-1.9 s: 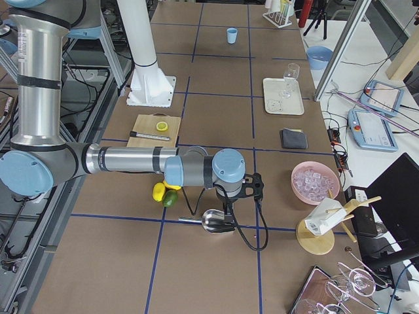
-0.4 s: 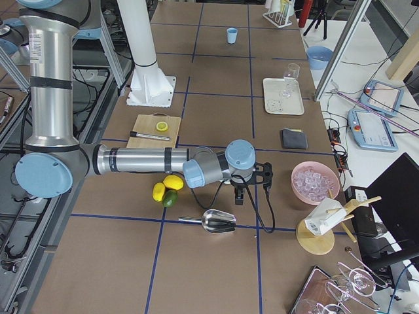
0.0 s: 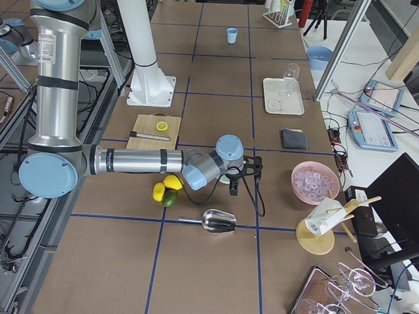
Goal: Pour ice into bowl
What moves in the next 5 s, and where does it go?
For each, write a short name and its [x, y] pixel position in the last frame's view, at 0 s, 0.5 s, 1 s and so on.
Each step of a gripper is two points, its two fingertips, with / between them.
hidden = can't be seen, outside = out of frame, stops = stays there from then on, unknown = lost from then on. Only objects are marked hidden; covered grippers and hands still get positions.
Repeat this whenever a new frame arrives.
pale green bowl: [228, 172] [228, 172] [228, 172] [228, 172] [232, 152] [238, 124] [242, 97] [237, 81] [234, 73] stops
robot's left gripper: outside outside/[238, 2] outside/[238, 2] [238, 2]/[234, 8] [228, 20]/[226, 25] [224, 22]/[222, 28] [224, 25]/[223, 32] [229, 29]/[228, 36] [233, 31]/[233, 38] [235, 33]/[235, 40] [236, 31]/[236, 36]
robot's right gripper: [237, 171]/[235, 190] [230, 171]/[229, 189] [227, 174]/[226, 189] [226, 179]/[226, 180] [231, 157]/[231, 158] [239, 118]/[238, 119] [234, 93]/[234, 94] [230, 82]/[230, 83] [231, 80]/[231, 80] stops

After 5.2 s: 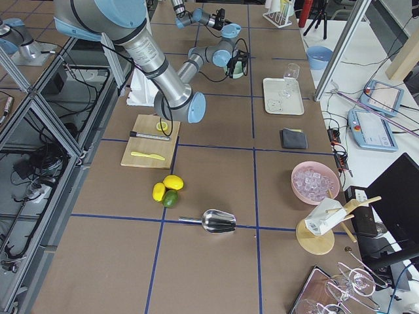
pale green bowl: [234, 69] [231, 70] [228, 71] [226, 71] [226, 72] [226, 73] hidden hidden hidden hidden hidden
light blue cup: [235, 31] [236, 31] [236, 30] [236, 31] [233, 34] [230, 37] [229, 38] [229, 39] [228, 40] stops
robot's left gripper: [237, 29]/[237, 34] [238, 28]/[237, 32] [238, 29]/[236, 35] [242, 29]/[240, 36] [238, 31]/[236, 41] [235, 33]/[233, 43] [235, 33]/[233, 43] [234, 34]/[233, 42] [232, 38]/[231, 46] [230, 41]/[228, 47] [229, 40]/[228, 46]
robot's right gripper: [231, 77]/[231, 77] [224, 76]/[224, 77] [228, 71]/[225, 78] [234, 72]/[230, 84] [233, 78]/[229, 91] stops

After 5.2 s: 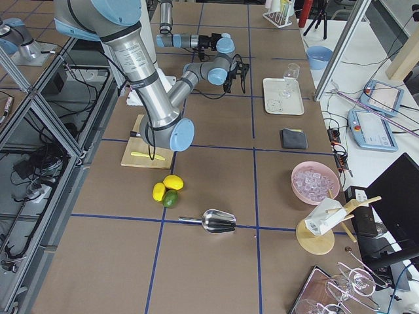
light blue cup: [225, 41] [225, 41] [224, 41] [223, 41] [222, 40] [221, 37] [222, 33] [223, 29] stops
robot's left gripper: [229, 40]/[228, 46] [229, 40]/[228, 47] [229, 44]/[227, 50] [228, 40]/[226, 47] [229, 37]/[226, 45] [228, 35]/[223, 44] [226, 29]/[222, 37] [227, 27]/[223, 34] [228, 26]/[225, 32] stops
robot's right gripper: [234, 79]/[229, 92] [234, 79]/[229, 92] [233, 79]/[228, 91] [233, 78]/[228, 91] [232, 78]/[227, 91] [232, 78]/[227, 91] [231, 78]/[226, 91] [230, 79]/[225, 91] [229, 79]/[225, 91] [228, 77]/[223, 90] [228, 74]/[223, 86]

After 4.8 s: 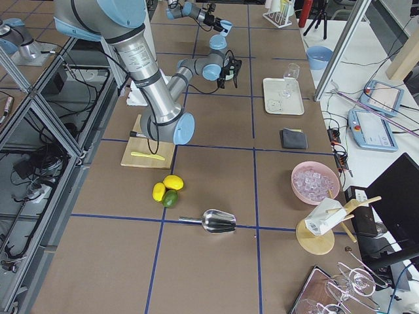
pale green bowl: [224, 72] [226, 71] [226, 71] [227, 71] [227, 71] [228, 70] [229, 68] [230, 69] [229, 74] [228, 86] [227, 109]
light blue cup: [225, 28] [226, 32] [227, 33] [227, 34] [228, 35] stops
robot's left gripper: [228, 27]/[227, 32] [229, 30]/[229, 35] [230, 31]/[230, 36] [230, 31]/[230, 36] [231, 34]/[231, 39] [232, 32]/[231, 38] [232, 29]/[231, 37] [233, 24]/[233, 32] [240, 16]/[239, 25] [250, 2]/[247, 14] outside/[256, 6]
robot's right gripper: [228, 75]/[223, 88] [226, 72]/[221, 84] [228, 69]/[223, 81] [228, 71]/[223, 82] [226, 73]/[222, 82] [224, 78]/[224, 80] [224, 77]/[224, 77] [227, 74]/[226, 74] [226, 80]/[226, 81] [225, 89]/[225, 90] [227, 110]/[227, 111]

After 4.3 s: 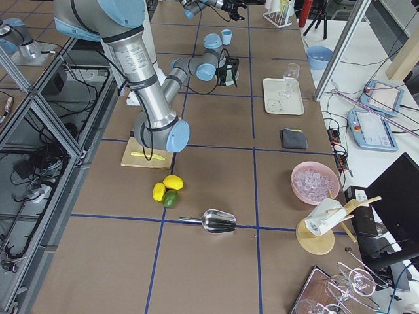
pale green bowl: [228, 77] [228, 99] [227, 122] [226, 139] [224, 152] [222, 165] [221, 171] stops
robot's left gripper: [246, 8]/[244, 19] outside/[252, 9] outside outside outside outside outside outside outside outside outside
robot's right gripper: [224, 85]/[224, 85] [226, 100]/[225, 100] [228, 126]/[228, 127] [224, 164]/[224, 165] [223, 182]/[223, 183] [223, 180]/[223, 194] [222, 184]/[224, 204] [221, 195]/[224, 217] [219, 198]/[221, 222] [219, 203]/[220, 227] [220, 211]/[219, 236]

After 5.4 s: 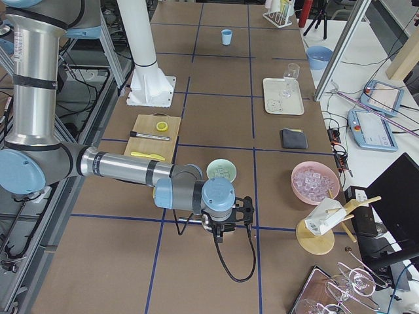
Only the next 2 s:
robot's right gripper: [219, 209]/[219, 234] [225, 200]/[222, 224] stops

